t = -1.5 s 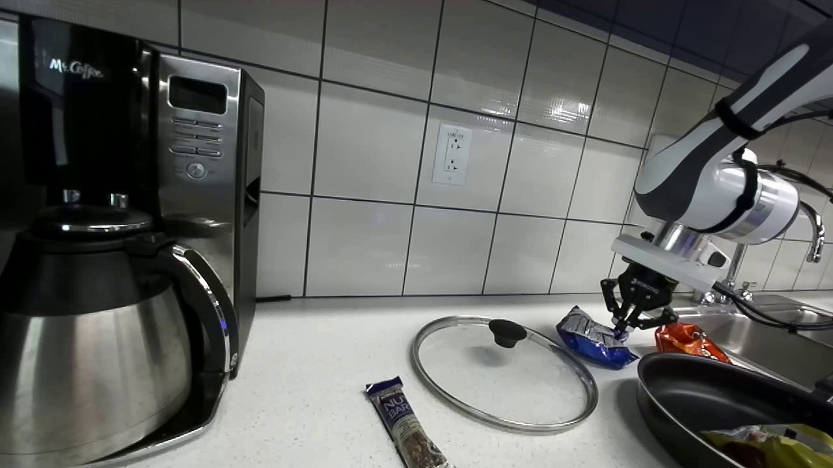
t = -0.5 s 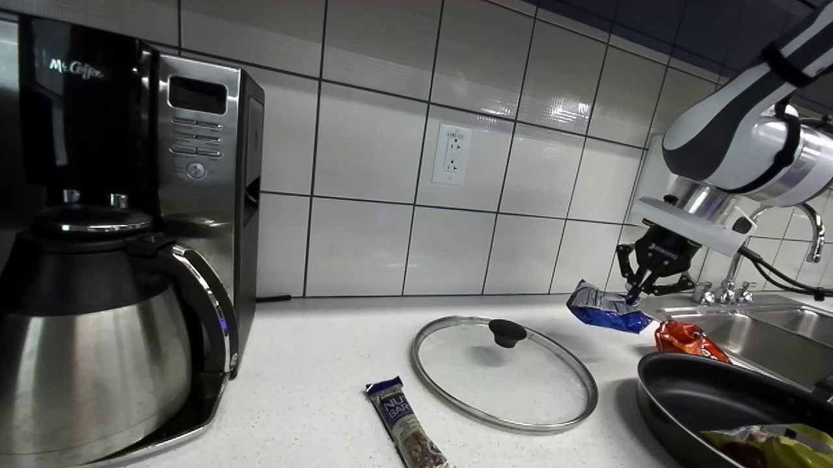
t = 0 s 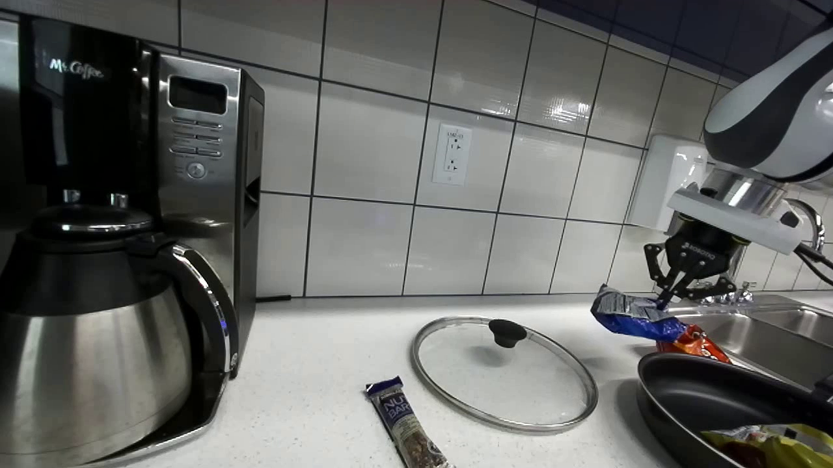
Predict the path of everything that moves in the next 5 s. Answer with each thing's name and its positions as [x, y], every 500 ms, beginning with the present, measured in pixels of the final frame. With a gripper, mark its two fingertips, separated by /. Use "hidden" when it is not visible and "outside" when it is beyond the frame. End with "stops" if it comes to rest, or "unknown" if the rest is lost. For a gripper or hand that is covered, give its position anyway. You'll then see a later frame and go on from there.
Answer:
blue chip bag: [636, 317] [670, 348] [704, 378] [724, 403] [719, 410] [716, 410] stops
gripper: [656, 311]/[656, 311] [695, 333]/[695, 333] [722, 363]/[721, 363] [740, 387]/[739, 387] [733, 396]/[732, 396] [716, 387]/[715, 387] [723, 385]/[688, 370] [742, 370]/[671, 339] [753, 352]/[684, 321] [753, 341]/[690, 310] [736, 344]/[680, 313]

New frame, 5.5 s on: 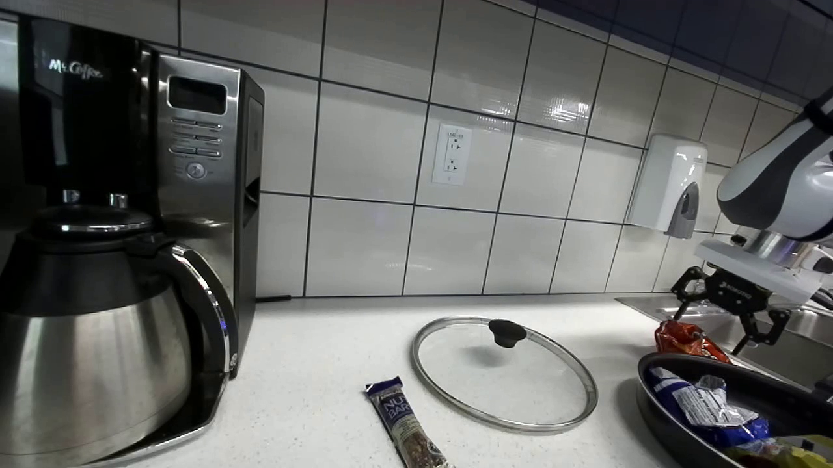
red chip bag: [690, 346] [690, 346] [690, 346] [691, 346] [692, 346] [692, 345] [690, 334] [688, 312] [695, 304] [718, 315] [748, 343]
gripper: [733, 352]/[679, 321] [733, 357]/[680, 326] [734, 358]/[682, 326] [735, 359]/[683, 327] [716, 355]/[693, 340] [704, 349]/[703, 349] [702, 334]/[701, 333] [695, 305]/[695, 305] [701, 299]/[701, 298] [727, 309]/[726, 308] [755, 333]/[755, 333]

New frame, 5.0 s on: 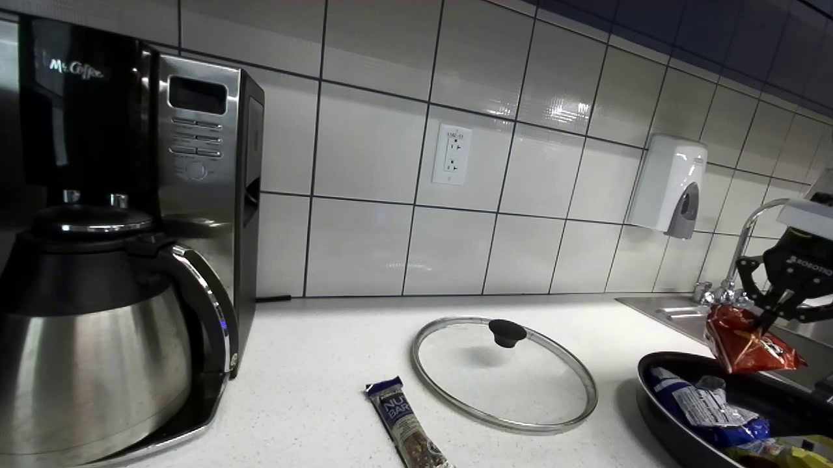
red chip bag: [748, 343] [765, 375] [779, 400] [785, 412] [781, 411] [774, 409] stops
gripper: [755, 333]/[755, 333] [777, 364]/[776, 363] [799, 403]/[798, 403] [804, 426]/[803, 425] [801, 424]/[800, 423] [822, 425]/[775, 402] outside/[753, 358] [798, 367]/[719, 331] [723, 328]/[655, 299] [653, 317]/[594, 292] [593, 320]/[537, 300]

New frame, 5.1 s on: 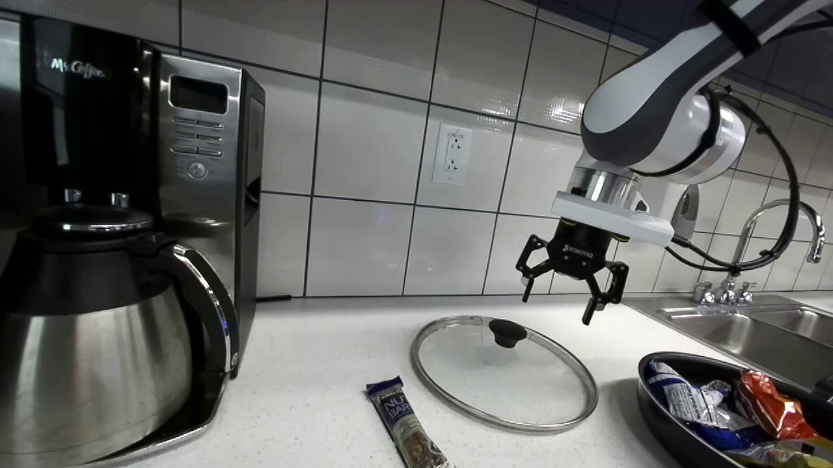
glass lid with black knob: [504, 372] [504, 372] [504, 372] [504, 372] [504, 372] [504, 372] [504, 372] [501, 372] [501, 371] [505, 357] [514, 342]
gripper: [582, 322]/[527, 302] [558, 331]/[503, 316] [545, 336]/[491, 325] [528, 336]/[476, 329] [530, 337]/[479, 331] [534, 336]/[482, 331] [529, 335]/[477, 330] [520, 337]/[485, 334] [521, 337]/[485, 334] [524, 324]/[489, 321] [531, 310]/[496, 307]

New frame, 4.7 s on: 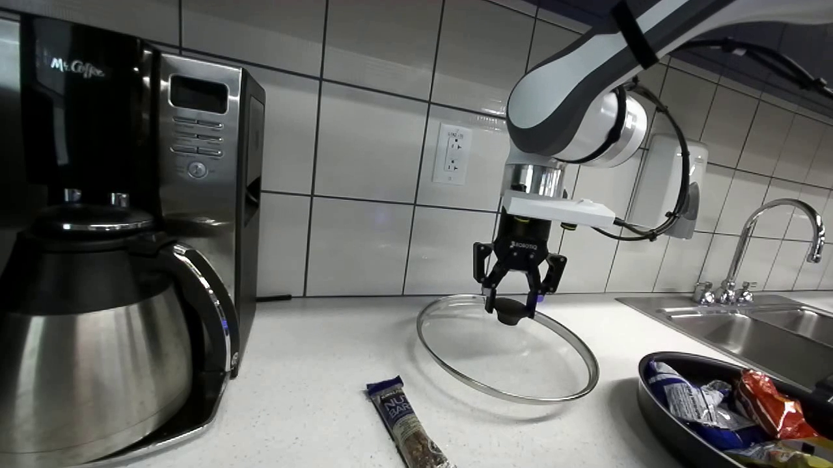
glass lid with black knob: [508, 348] [520, 337] [542, 330] [572, 328] [614, 331] [654, 336] [694, 346] [732, 368] [761, 388] [781, 404] [797, 416]
gripper: [526, 316]/[491, 313] [538, 306]/[503, 302] [558, 294]/[522, 290] [589, 296]/[552, 290] [634, 299]/[594, 291] [674, 304]/[631, 295] [713, 305]/[666, 294] [757, 330]/[705, 318] [791, 347]/[735, 333] [818, 361]/[758, 347] outside/[779, 361]

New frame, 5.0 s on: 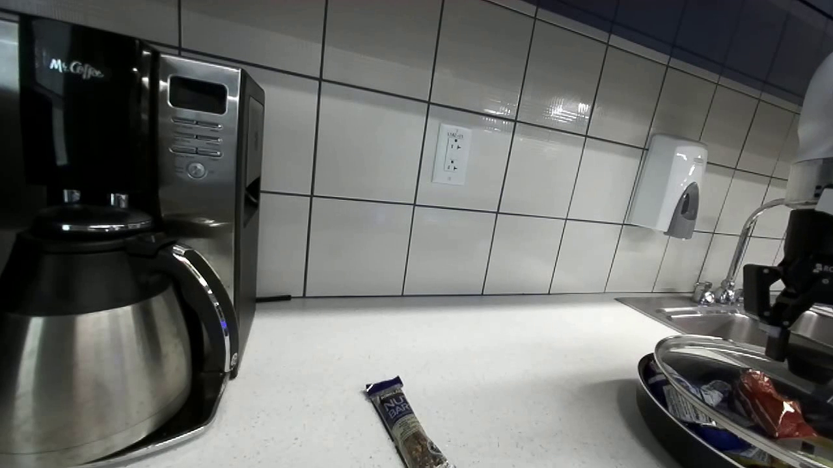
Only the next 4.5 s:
glass lid with black knob: [797, 416] [800, 427] [791, 430] [774, 423] stops
gripper: outside/[779, 361] outside/[785, 375] [830, 394]/[768, 381] [814, 391]/[754, 377] [812, 392]/[752, 377] [809, 392]/[750, 377] [819, 389]/[738, 368] [813, 368]/[728, 347] [803, 336]/[723, 317] [798, 321]/[723, 303]

